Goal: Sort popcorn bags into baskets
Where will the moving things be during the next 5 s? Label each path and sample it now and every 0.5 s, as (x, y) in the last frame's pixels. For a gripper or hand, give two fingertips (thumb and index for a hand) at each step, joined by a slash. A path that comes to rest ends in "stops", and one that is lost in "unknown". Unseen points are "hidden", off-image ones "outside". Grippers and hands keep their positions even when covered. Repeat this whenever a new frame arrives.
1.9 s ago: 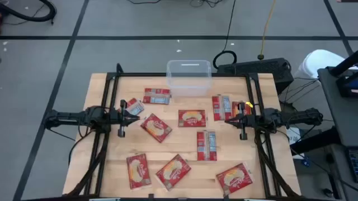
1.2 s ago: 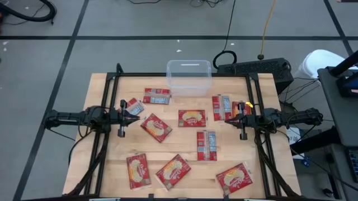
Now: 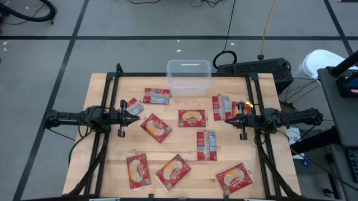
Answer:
robot's right gripper: (224, 123)/(224, 123) (224, 123)/(224, 123) (224, 123)/(224, 123) (224, 123)/(224, 123) (224, 122)/(224, 122) (224, 120)/(224, 120) (218, 124)/(218, 124) (216, 121)/(217, 117) (217, 123)/(219, 115) (221, 123)/(223, 114) (223, 121)/(225, 113)

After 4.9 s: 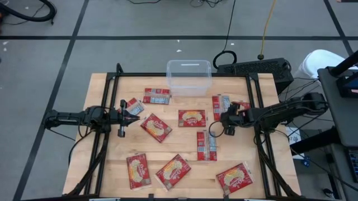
red popcorn bag: (222, 108) (222, 106) (210, 112) (202, 115) (196, 118) (192, 119) (192, 118) (187, 117) (176, 115) (174, 101) (185, 69)
robot's left gripper: (140, 118)/(140, 119) (140, 118)/(140, 119) (138, 112)/(138, 114) (147, 113)/(147, 117) (173, 116)/(174, 126) (189, 113)/(190, 124) (192, 115)/(193, 118) (183, 116)/(183, 116) (170, 117)/(170, 117) (166, 98)/(166, 99) (176, 65)/(176, 65)
robot's right gripper: (223, 121)/(225, 113) (222, 116)/(222, 115) (211, 119)/(211, 119) (206, 122)/(206, 122) (203, 120)/(203, 120) (202, 119)/(202, 119) (202, 119)/(202, 119) (201, 116)/(203, 113) (189, 118)/(193, 109) (191, 126)/(194, 118) (196, 126)/(199, 118)

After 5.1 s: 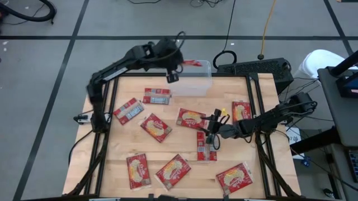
red popcorn bag: (187, 63) (190, 73) (188, 79) (186, 82) (188, 83) stops
hand on the left: outside (168, 199)/(162, 196) (169, 196)/(163, 190) (171, 192)/(164, 187) (171, 188)/(165, 186) outside outside outside outside outside outside
robot's left gripper: (179, 62)/(179, 63) (184, 71)/(184, 72) (183, 76)/(183, 77) (183, 80)/(183, 82) (184, 77)/(184, 81) (182, 72)/(182, 75) (185, 112)/(185, 114) (177, 121)/(178, 127) (175, 119)/(177, 128) (179, 123)/(180, 125) (181, 122)/(181, 122)
robot's right gripper: (198, 125)/(200, 118) (206, 127)/(209, 120) (207, 130)/(209, 122) (207, 130)/(209, 122) (207, 130)/(209, 122) (208, 130)/(210, 123) (205, 130)/(207, 123) (196, 133)/(199, 125) (192, 135)/(195, 127) (194, 140)/(196, 132) (193, 135)/(196, 127)

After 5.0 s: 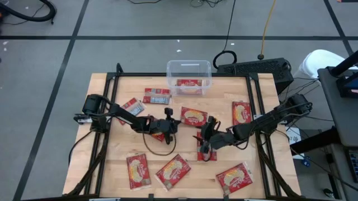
red popcorn bag: (194, 117) (195, 120) (194, 122) (191, 126) (190, 136) (192, 151) (192, 159) (190, 157) (188, 155) (187, 152) (184, 145)
robot's left gripper: (181, 122)/(181, 122) (184, 123)/(184, 124) (185, 127)/(185, 127) (185, 132)/(186, 133) (169, 129)/(170, 132) (175, 136)/(175, 140) (186, 133)/(185, 139) (188, 134)/(184, 145) (187, 139)/(184, 145) (186, 139)/(185, 140) (179, 134)/(179, 134)
robot's right gripper: (193, 135)/(196, 127) (194, 135)/(196, 127) (193, 129)/(196, 123) (193, 128)/(193, 127) (195, 137)/(195, 137) (196, 153)/(196, 153) (197, 160)/(196, 160) (194, 158)/(194, 158) (192, 155)/(192, 155) (192, 152)/(191, 151) (196, 144)/(196, 139)

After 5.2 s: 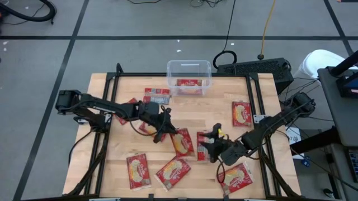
red popcorn bag: (182, 142) (190, 131) (192, 125) (193, 119) (193, 109) (188, 82) (188, 75) (188, 81) stops
robot's left gripper: (178, 131)/(178, 132) (181, 125)/(181, 125) (184, 128)/(184, 129) (181, 126)/(183, 133) (173, 128)/(176, 136) (173, 124)/(176, 129) (174, 128)/(175, 133) (173, 128)/(175, 133) (172, 130)/(174, 135) (163, 130)/(165, 134) (160, 131)/(163, 137)
robot's right gripper: (200, 140)/(200, 134) (196, 130)/(199, 122) (194, 129)/(195, 125) (197, 123)/(197, 122) (199, 104)/(199, 103) (190, 79)/(190, 79) (190, 74)/(190, 74) (189, 80)/(189, 78) (187, 80)/(188, 75) (186, 101)/(186, 95) (197, 128)/(198, 122)

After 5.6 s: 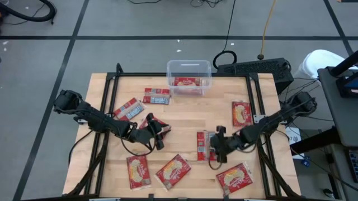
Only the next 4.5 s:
red popcorn bag: (206, 146) (205, 143) (203, 137) (202, 132) (200, 131) (199, 130) (199, 130) (198, 130) (197, 129) (195, 128)
robot's left gripper: (169, 125)/(171, 130) (172, 122)/(174, 127) (172, 121)/(174, 126) (171, 122)/(173, 126) (174, 123)/(176, 128) (186, 134)/(187, 142) (189, 128)/(191, 136) (191, 124)/(192, 128) (190, 122)/(190, 126) (190, 122)/(190, 125)
robot's right gripper: (210, 150)/(210, 143) (212, 158)/(211, 149) (202, 146)/(203, 138) (205, 151)/(205, 140) (205, 142)/(205, 140) (199, 138)/(199, 138) (205, 140)/(204, 136) (209, 133)/(208, 128) (205, 134)/(203, 130) (198, 131)/(197, 129)

